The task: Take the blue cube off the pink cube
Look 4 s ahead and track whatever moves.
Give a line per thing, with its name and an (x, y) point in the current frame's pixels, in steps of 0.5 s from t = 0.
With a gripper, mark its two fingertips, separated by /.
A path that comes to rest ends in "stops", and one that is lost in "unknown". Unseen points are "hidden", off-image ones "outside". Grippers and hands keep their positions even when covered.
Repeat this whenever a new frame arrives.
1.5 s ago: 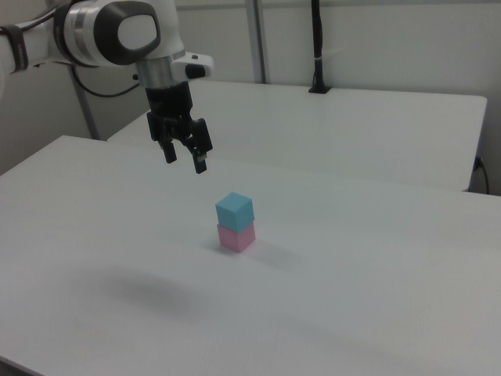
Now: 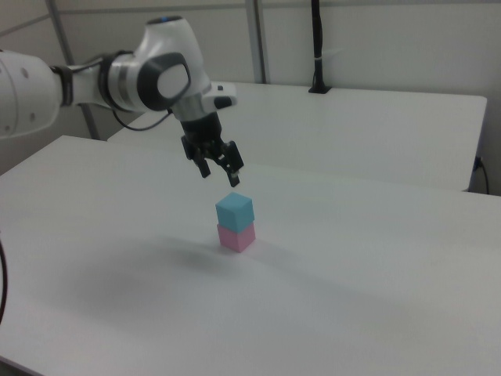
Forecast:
blue cube: (235, 212) (236, 212) (243, 214) (289, 230) (318, 248) (334, 267) (339, 273) stops
gripper: (235, 184)/(209, 177) (249, 209)/(224, 201) (251, 211)/(234, 206) (296, 212)/(275, 207) (352, 261)/(326, 256) (358, 272)/(324, 266) (324, 209)/(289, 196) (222, 171)/(191, 163) (203, 169)/(173, 162)

